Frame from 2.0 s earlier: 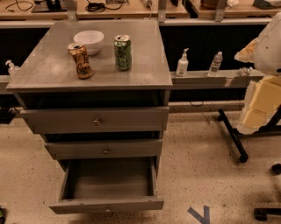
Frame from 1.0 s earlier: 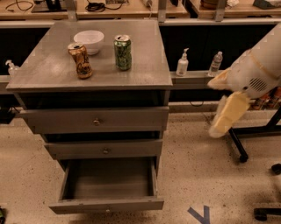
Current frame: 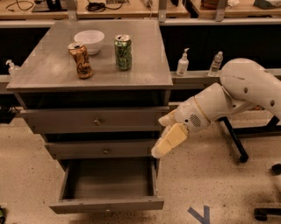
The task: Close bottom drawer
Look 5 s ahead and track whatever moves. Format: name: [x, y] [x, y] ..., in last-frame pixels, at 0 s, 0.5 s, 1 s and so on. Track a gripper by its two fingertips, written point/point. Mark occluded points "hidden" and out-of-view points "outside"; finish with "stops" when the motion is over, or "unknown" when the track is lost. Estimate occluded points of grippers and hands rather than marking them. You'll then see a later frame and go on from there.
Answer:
white robot gripper with yellow fingers: [155, 154]/[160, 121] [151, 178]/[156, 147] [142, 214]/[150, 189] [140, 207]/[148, 187] [137, 199]/[142, 185] [134, 197]/[136, 188] [131, 205]/[132, 200] [129, 205]/[129, 200] [125, 208]/[124, 205] [121, 213]/[121, 211] [118, 220]/[118, 218]

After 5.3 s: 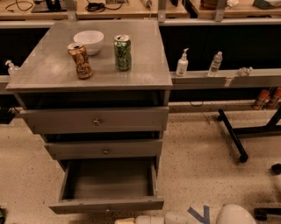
grey drawer with knob: [109, 185] [109, 185] [109, 184] [109, 181] [109, 177] [110, 173] [110, 171] [110, 171] [110, 171] [110, 171] [111, 166]
white robot gripper with yellow fingers: [116, 222]/[116, 222] [112, 222]/[113, 220] [106, 219]/[107, 216] [101, 211]/[102, 209] [101, 202]/[102, 200] [101, 193]/[101, 190] [101, 189]/[101, 187] [102, 191]/[102, 189] [105, 197]/[105, 195] [102, 193]/[102, 190] [99, 185]/[100, 183]

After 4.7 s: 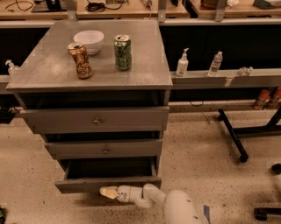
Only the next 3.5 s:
grey drawer with knob: [110, 171] [111, 166] [110, 165] [110, 164] [111, 163] [111, 161] stops
white robot gripper with yellow fingers: [101, 192]/[101, 189] [99, 184]/[100, 181] [99, 180]/[100, 177] [100, 178]/[101, 176] [102, 176]/[102, 174] [103, 174]/[103, 172] [105, 171]/[105, 169] [106, 169]/[108, 167]

